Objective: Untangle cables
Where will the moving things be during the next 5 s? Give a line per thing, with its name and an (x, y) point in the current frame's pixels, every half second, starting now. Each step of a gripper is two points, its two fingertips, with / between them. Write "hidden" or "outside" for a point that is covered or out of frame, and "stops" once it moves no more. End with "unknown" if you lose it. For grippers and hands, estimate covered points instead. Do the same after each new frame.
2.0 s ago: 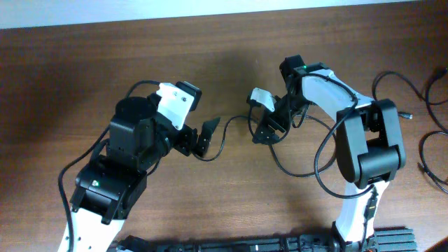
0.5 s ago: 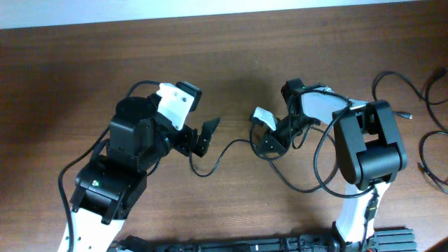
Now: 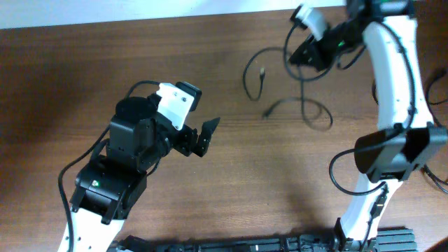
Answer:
thin black cable: (288, 89) (364, 17) (395, 35) (391, 40) stops
robot's right gripper: (290, 59)/(290, 59) outside outside (392, 13)/(427, 9) outside (330, 45)/(368, 35) (330, 45)/(368, 35) (336, 44)/(376, 33) (325, 54)/(366, 36) (294, 125)/(322, 109) (290, 167)/(316, 153)

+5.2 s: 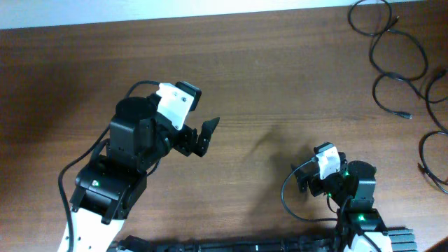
robot's left gripper: (182, 98)/(218, 119) (182, 98)/(218, 119) (182, 98)/(218, 119) (182, 98)/(218, 119) (182, 98)/(218, 119) (181, 108)/(216, 128) (149, 127)/(187, 141) (146, 140)/(184, 153) (135, 146)/(173, 152) (122, 148)/(160, 149) (118, 149)/(156, 148)
robot's right gripper: (292, 166)/(320, 152) (300, 151)/(331, 140) (318, 137)/(355, 131) (321, 135)/(358, 134) stops

